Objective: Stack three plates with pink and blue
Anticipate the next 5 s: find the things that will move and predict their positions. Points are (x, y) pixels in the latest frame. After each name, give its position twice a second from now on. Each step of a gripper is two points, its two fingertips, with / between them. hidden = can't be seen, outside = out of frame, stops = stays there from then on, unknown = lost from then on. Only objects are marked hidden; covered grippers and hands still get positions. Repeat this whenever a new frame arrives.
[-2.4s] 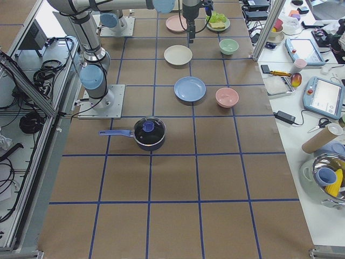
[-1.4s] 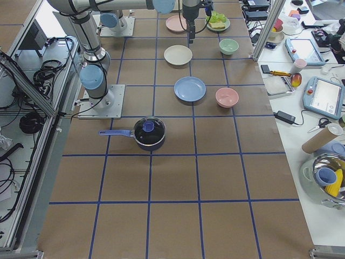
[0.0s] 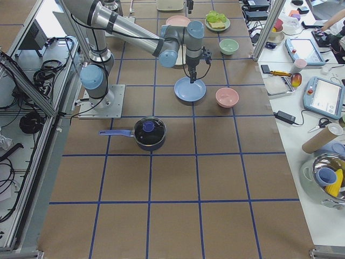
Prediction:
pink plate: (177, 23) (177, 23) (177, 23) (177, 23) (177, 23) (177, 23) (177, 23) (178, 23) (181, 21) (183, 19) (190, 19)
robot's left gripper: (189, 7)/(190, 13) (186, 17)/(188, 23) (182, 23)/(184, 27) (181, 24)/(183, 28) (183, 25)/(185, 30) (184, 27)/(186, 31) (184, 28)/(186, 32) (184, 30)/(185, 32) (185, 31)/(185, 31) (187, 27)/(187, 27) (191, 27)/(191, 27)
robot's right gripper: (190, 71)/(192, 83) (192, 83)/(195, 94) (192, 90)/(194, 101) (191, 98)/(192, 107) (191, 103)/(192, 105) (195, 99)/(195, 99) (196, 96)/(196, 96) (189, 98)/(190, 101) (189, 98)/(190, 104) (189, 100)/(190, 103) (191, 100)/(192, 103)

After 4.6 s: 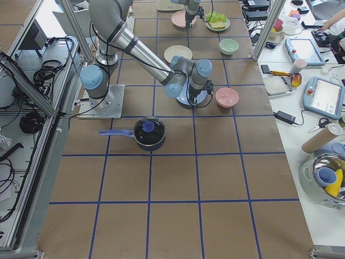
pink plate: (184, 19) (191, 19) (195, 21) (199, 24) (201, 27) (198, 30) (195, 33) (187, 37) (182, 43) (178, 48) (178, 51)
blue plate: (191, 92) (191, 92) (192, 93) (192, 95) (192, 95) (192, 95) (192, 94) (193, 93) (195, 90) (197, 87) (197, 87)
robot's left gripper: (187, 26)/(188, 27) (192, 27)/(192, 27) (195, 34)/(195, 34) (198, 37)/(198, 38) (199, 36)/(199, 36) (198, 40)/(198, 40) (192, 43)/(192, 44) (183, 46)/(183, 47) (179, 53)/(179, 53) (178, 57)/(177, 57) (178, 60)/(178, 61)
robot's right gripper: (189, 100)/(190, 102) (192, 100)/(192, 103) (193, 102)/(194, 105) (194, 102)/(194, 106) (197, 102)/(198, 106) (196, 104)/(196, 109) (193, 106)/(194, 108) (194, 105)/(194, 106) (197, 102)/(197, 102) stops

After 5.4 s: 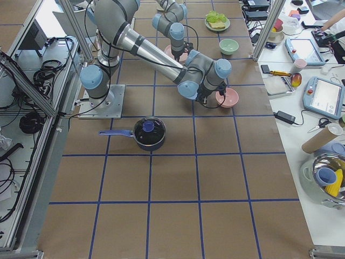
blue plate: (197, 87) (197, 86) (196, 86) (194, 79) (191, 64) (186, 51) (182, 52) (178, 53) stops
robot's left gripper: (178, 61)/(178, 62) (178, 60)/(178, 61) (181, 53)/(180, 62) (188, 38)/(187, 50) (195, 18)/(195, 28) (199, 4)/(199, 13) outside/(202, 1) outside outside outside outside
robot's right gripper: (197, 100)/(197, 100) (197, 99)/(197, 100) (197, 98)/(197, 99) (195, 96)/(196, 97) (191, 80)/(191, 80) (185, 61)/(185, 62) (180, 61)/(180, 61) (183, 57)/(183, 62) (192, 46)/(193, 56) (192, 30)/(194, 40) (189, 30)/(191, 40)

